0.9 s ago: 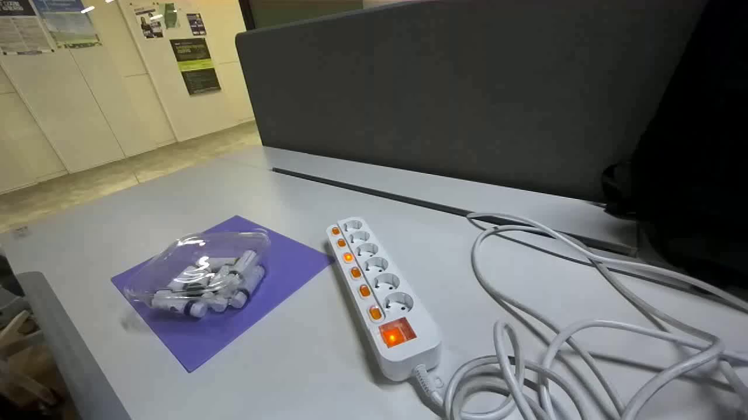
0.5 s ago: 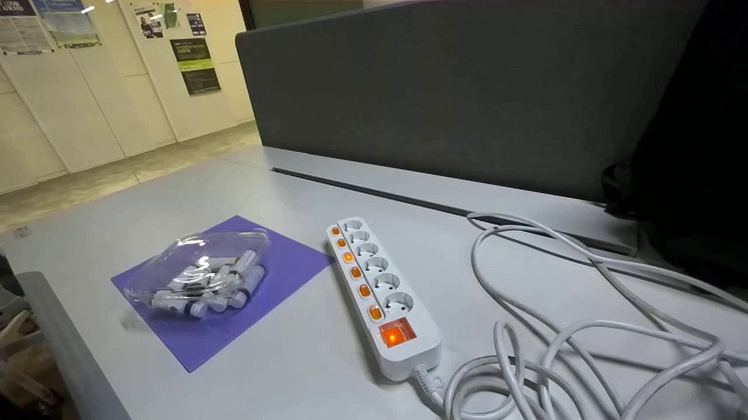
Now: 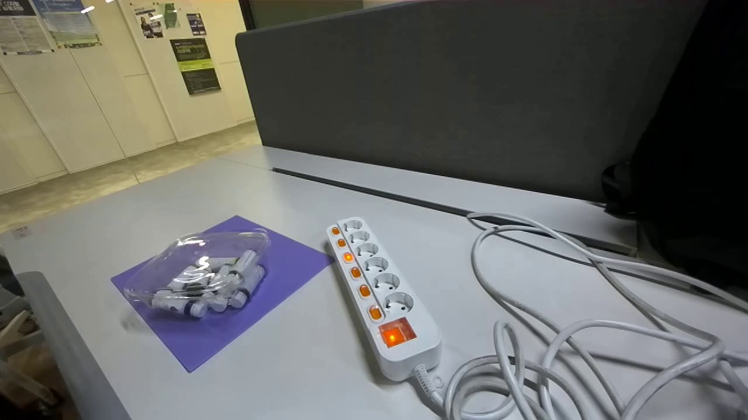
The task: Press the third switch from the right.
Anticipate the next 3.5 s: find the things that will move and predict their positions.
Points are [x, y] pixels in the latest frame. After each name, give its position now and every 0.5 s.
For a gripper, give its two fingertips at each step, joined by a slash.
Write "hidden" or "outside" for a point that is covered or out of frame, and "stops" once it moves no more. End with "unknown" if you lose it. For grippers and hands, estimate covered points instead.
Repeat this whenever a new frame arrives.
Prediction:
gripper: outside outside/[198, 3] [314, 126]/[283, 123] [337, 186]/[305, 172] [339, 187]/[306, 173] [364, 216]/[339, 206] [352, 245]/[346, 243] [349, 255]/[348, 255]

